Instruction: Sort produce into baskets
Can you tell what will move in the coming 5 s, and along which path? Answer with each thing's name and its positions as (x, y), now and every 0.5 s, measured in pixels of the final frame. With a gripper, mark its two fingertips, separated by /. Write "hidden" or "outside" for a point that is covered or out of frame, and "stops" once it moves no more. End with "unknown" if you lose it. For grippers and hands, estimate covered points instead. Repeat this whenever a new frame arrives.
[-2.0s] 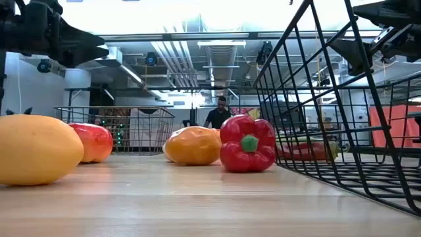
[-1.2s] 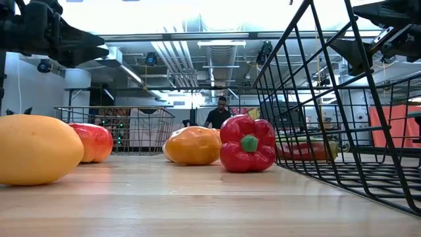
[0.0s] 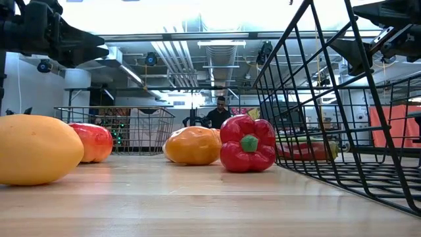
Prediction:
robot's left gripper: (109, 53)/(104, 44) (109, 53)/(104, 44) (109, 53)/(104, 44) (109, 49)/(105, 35) (109, 49)/(105, 26) (118, 48)/(113, 21) (109, 66)/(112, 41) (85, 83)/(93, 74) (86, 97)/(97, 94) (87, 100)/(100, 96) (80, 108)/(98, 108)
robot's right gripper: (349, 22)/(327, 49) (349, 22)/(327, 49) (349, 22)/(327, 49) (349, 22)/(327, 49) (349, 22)/(327, 49) (346, 18)/(326, 48) (346, 5)/(328, 36) outside/(326, 29) (344, 2)/(326, 31) (345, 6)/(327, 34) (348, 18)/(330, 44)

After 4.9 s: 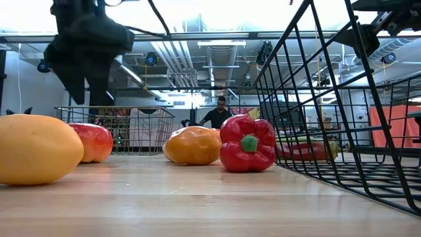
red-orange apple: (87, 143) (87, 143) (87, 143) (92, 144) (99, 135) (121, 102) hidden hidden (313, 14) (326, 29) (319, 43)
robot's left gripper: (80, 104)/(98, 102) (78, 122)/(94, 131) (80, 128)/(94, 139) (85, 130)/(98, 140) (87, 129)/(100, 138) (140, 62)/(155, 54) outside outside (293, 9)/outside (298, 28)/(331, 3) (289, 44)/(322, 22)

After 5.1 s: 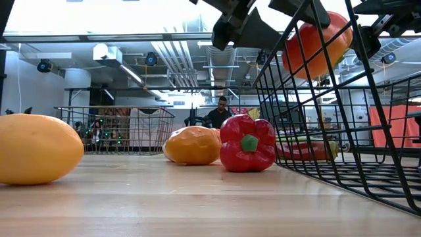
red-orange apple: (317, 45) (309, 60) (309, 59) (310, 57) (312, 55) (385, 127) (404, 138) (409, 141) stops
robot's left gripper: (288, 45)/(321, 23) (283, 55)/(314, 37) (283, 55)/(314, 37) (284, 53)/(316, 33) (285, 52)/(318, 30) (283, 53)/(321, 28) (285, 48)/(323, 23) (273, 22)/(302, 2) (208, 46)/(215, 43) (185, 41)/(188, 16) (189, 77)/(196, 72)

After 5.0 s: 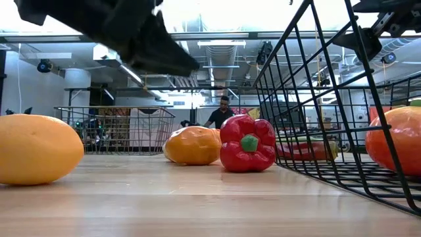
lumpy orange potato: (193, 145) (193, 145) (193, 145) (195, 144) (199, 139) (198, 108) (165, 69) (141, 72) (125, 81) (122, 103) (121, 114)
robot's left gripper: (189, 77)/(196, 72) (189, 116)/(198, 124) (190, 127)/(199, 136) (189, 137)/(198, 146) (190, 139)/(197, 145) (193, 103)/(199, 102) (145, 64)/(154, 59) (120, 72)/(132, 68) (119, 79)/(127, 79) (118, 100)/(125, 101) (117, 110)/(122, 112)

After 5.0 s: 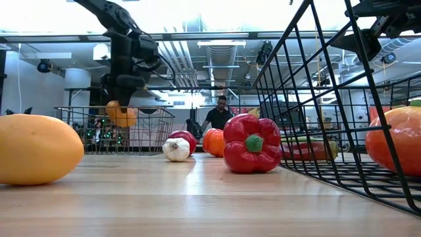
lumpy orange potato: (121, 114) (119, 120) (119, 121) (120, 121) (126, 121) (129, 122) (126, 127) (122, 130) stops
robot's left gripper: (117, 110)/(122, 112) (115, 115)/(120, 118) (114, 116)/(119, 118) (118, 116)/(123, 118) (123, 116)/(130, 118) (125, 116)/(132, 118) (121, 122)/(129, 124) (116, 125)/(123, 127) (116, 126)/(124, 129) (116, 126)/(125, 129) (119, 126)/(128, 128)

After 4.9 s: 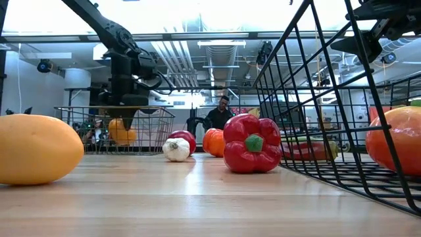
lumpy orange potato: (122, 132) (124, 131) (125, 131) (121, 138) (119, 143) stops
robot's left gripper: (118, 126)/(127, 129) (119, 126)/(129, 128) (120, 126)/(130, 128) (119, 126)/(131, 128) (119, 126)/(131, 128) (134, 101)/(145, 101) (143, 70)/(152, 68) (149, 50)/(158, 42) (158, 23)/(166, 20) (161, 16)/(170, 11) (173, 7)/outside
robot's right gripper: (344, 28)/(331, 52) (344, 28)/(331, 53) (344, 28)/(331, 53) (344, 29)/(331, 53) (344, 30)/(331, 53) (338, 32)/(331, 57) (317, 42)/(321, 60) (311, 42)/(318, 59) (306, 35)/(316, 45) (305, 14)/(314, 28) (291, 23)/(298, 39)

